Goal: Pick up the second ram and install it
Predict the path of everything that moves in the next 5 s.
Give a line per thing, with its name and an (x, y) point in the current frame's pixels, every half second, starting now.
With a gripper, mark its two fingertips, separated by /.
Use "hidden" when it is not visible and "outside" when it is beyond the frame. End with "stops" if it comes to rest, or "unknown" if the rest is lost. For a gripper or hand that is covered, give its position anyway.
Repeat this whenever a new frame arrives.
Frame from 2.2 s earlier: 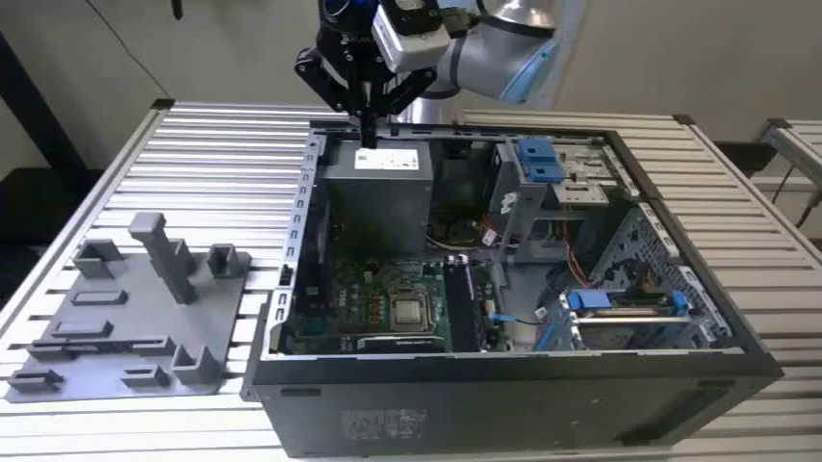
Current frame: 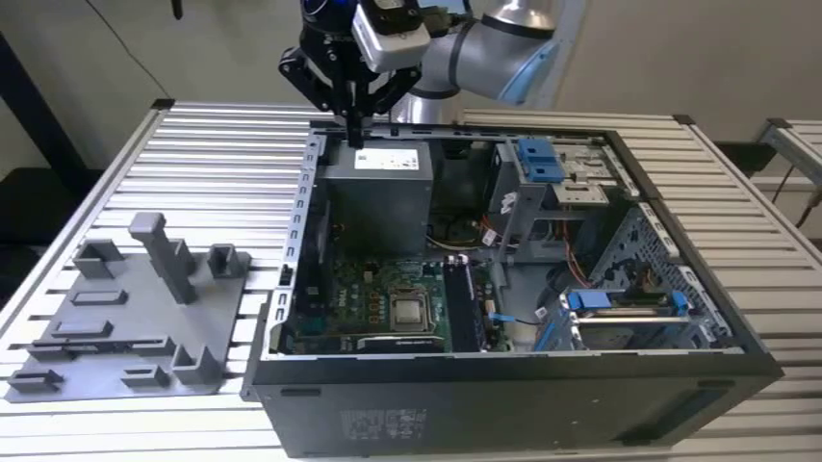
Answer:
gripper: (354, 143)/(354, 143) (344, 143)/(344, 143) (337, 143)/(337, 143) (331, 143)/(331, 143) (323, 144)/(322, 144) (312, 144)/(311, 144) (299, 144)/(298, 144) (282, 144)/(282, 144) (262, 144)/(261, 144) (240, 145)/(240, 145) (222, 145)/(221, 145)

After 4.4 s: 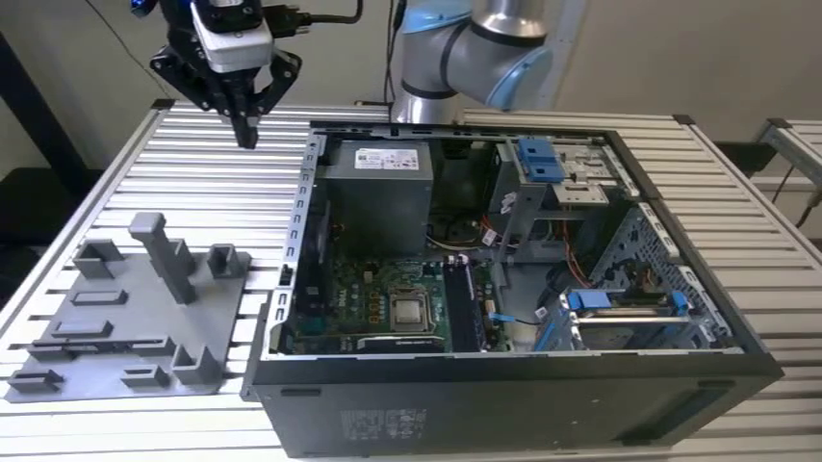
gripper: (244, 145)/(244, 145) (225, 145)/(225, 145) (211, 147)/(211, 146) (198, 149)/(198, 149) (184, 151)/(183, 151) (167, 151)/(167, 151) (148, 152)/(148, 152) (130, 152)/(129, 152) (113, 153)/(112, 153) (97, 154)/(96, 154) (84, 155)/(84, 155)

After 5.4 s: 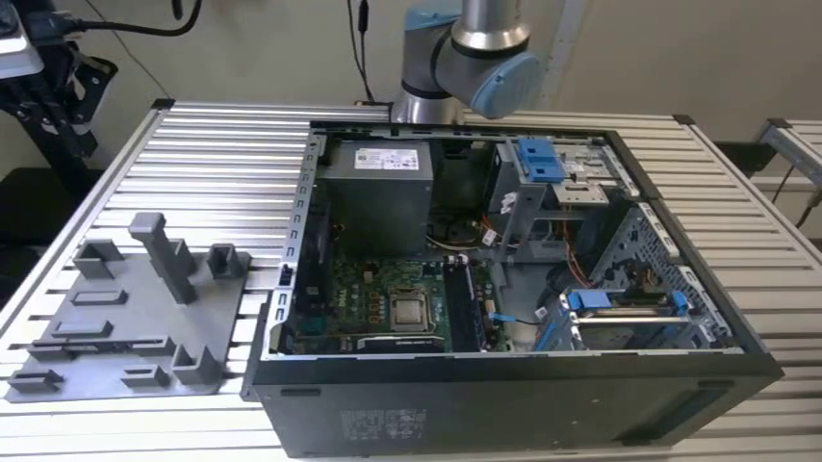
gripper: (84, 155)/(84, 155) (82, 162)/(82, 162) (76, 176)/(75, 176) (68, 191)/(67, 191) (60, 208)/(59, 208) (52, 224)/(51, 224) (44, 241)/(43, 241) stops

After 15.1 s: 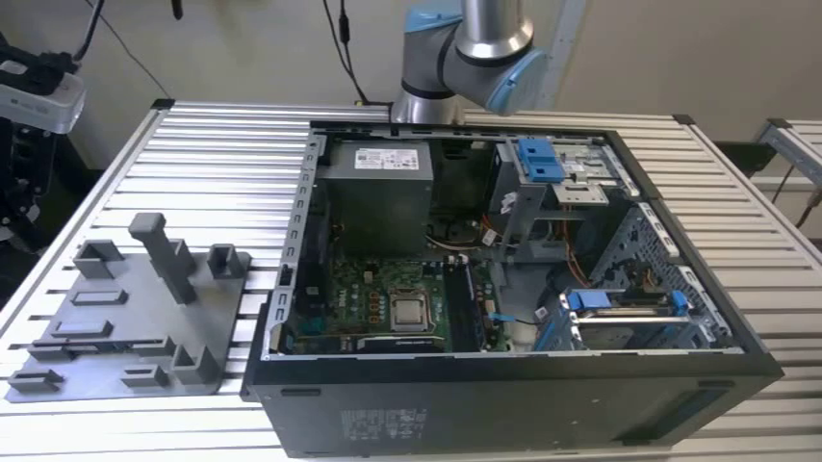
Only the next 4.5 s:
gripper: (35, 252)/(34, 253) (35, 252)/(34, 253) (40, 256)/(40, 256) (42, 257)/(42, 257) (48, 251)/(36, 263) (54, 246)/(29, 268) (56, 249)/(32, 271) (59, 252)/(36, 274) stops

